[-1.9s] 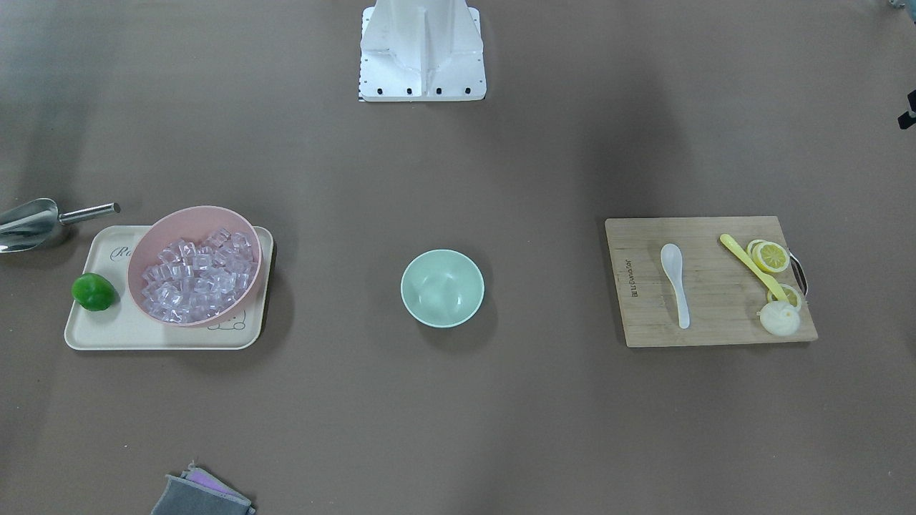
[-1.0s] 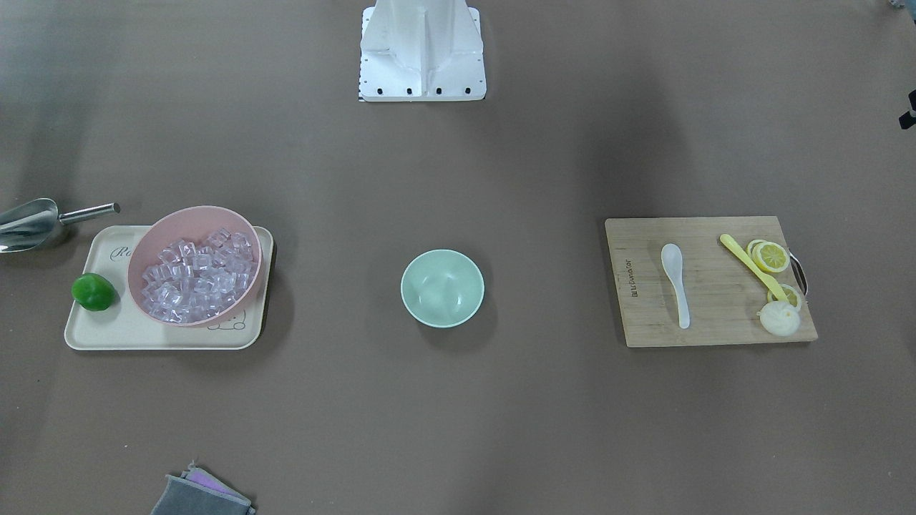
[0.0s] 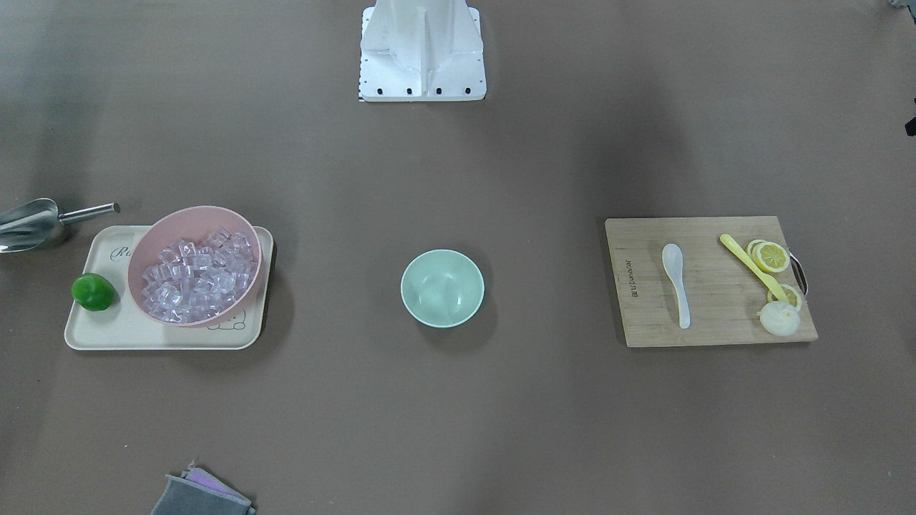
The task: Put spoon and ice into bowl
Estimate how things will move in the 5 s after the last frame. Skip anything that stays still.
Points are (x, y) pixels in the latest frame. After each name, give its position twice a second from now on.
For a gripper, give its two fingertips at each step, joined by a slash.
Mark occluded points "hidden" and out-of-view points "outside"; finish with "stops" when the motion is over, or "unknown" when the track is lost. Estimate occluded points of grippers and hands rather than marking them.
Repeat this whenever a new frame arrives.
robot's left gripper: outside/(908, 132) outside outside outside (914, 246)/(852, 223) (815, 270)/(760, 258) (746, 286)/(693, 279) (720, 291)/(671, 286) (708, 296)/(667, 292) (698, 302)/(663, 298) (679, 302)/(665, 300)
robot's right gripper: outside outside outside outside outside (100, 231)/(30, 247) (144, 246)/(78, 251) (152, 247)/(86, 253) stops

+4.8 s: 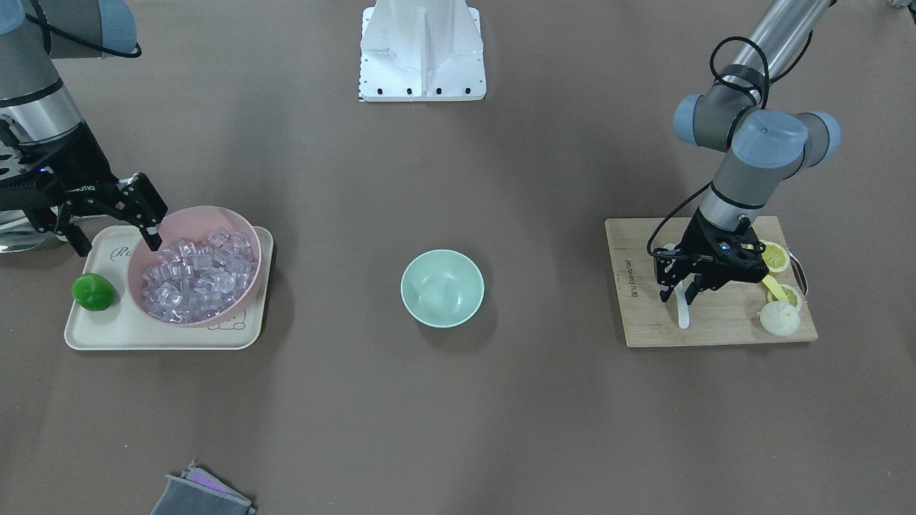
white ceramic spoon: (676, 282) (672, 282) (658, 278) (603, 278) (520, 282) (480, 288) (465, 296) (451, 304) stops
robot's left gripper: (686, 302)/(661, 299) (678, 301)/(666, 300) (667, 297)/(659, 296) (615, 291)/(607, 290) (519, 294)/(511, 294) (475, 300)/(468, 300) (461, 287)/(444, 287) (473, 273)/(437, 270) (627, 266)/(578, 254) (747, 266)/(695, 248) (761, 265)/(709, 248)
robot's right gripper: (156, 248)/(90, 253) (156, 248)/(90, 253) (156, 248)/(90, 253) (163, 260)/(96, 267) (183, 269)/(117, 278) (200, 267)/(135, 276) (207, 265)/(143, 274) (212, 264)/(149, 272) (223, 266)/(163, 267) (231, 275)/(177, 268) (236, 279)/(189, 272)

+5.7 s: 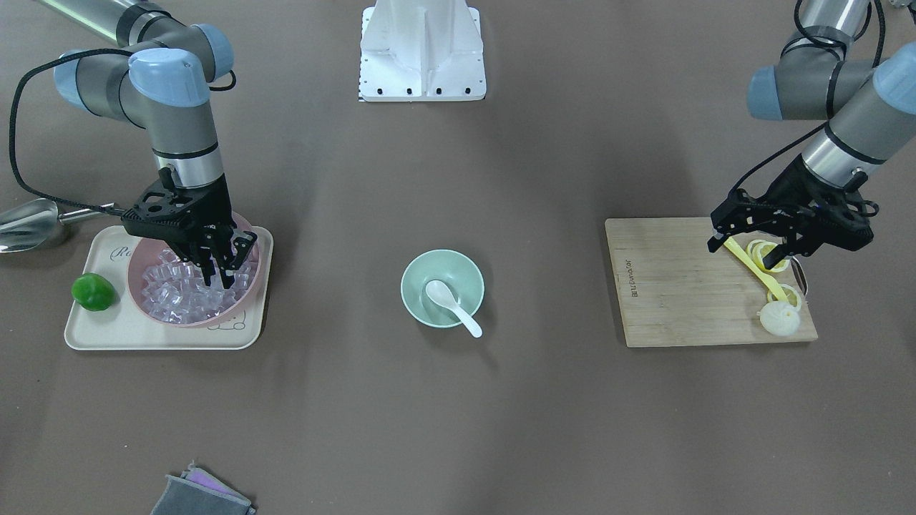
clear ice cube: (219, 280) (230, 282) (269, 276) (321, 265) (373, 254) (412, 264) (449, 276) (445, 276) stops
robot's left gripper: (762, 266)/(711, 250) (766, 266)/(715, 250) (884, 265)/(822, 246) outside outside outside outside outside outside outside outside
robot's right gripper: (232, 287)/(209, 283) (239, 287)/(225, 285) (261, 285)/(246, 284) (312, 272)/(296, 272) (380, 255)/(365, 256) (442, 274)/(427, 275) (456, 284)/(443, 284) (455, 288)/(441, 288) (459, 288)/(438, 289) (471, 286)/(415, 288) (380, 282)/(322, 285)

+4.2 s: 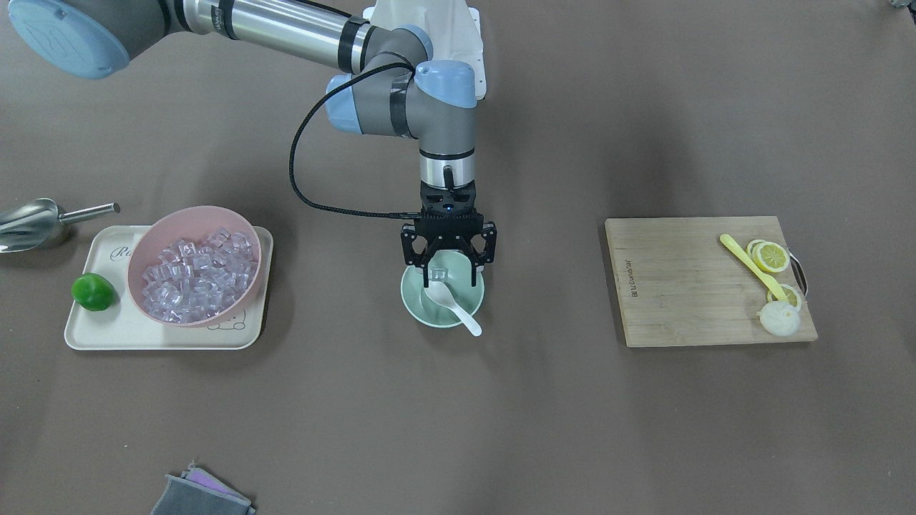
robot's right gripper: (470, 288)/(428, 289) (447, 285)/(391, 287) (307, 284)/(244, 289) (112, 258)/(37, 268) outside outside outside outside stops

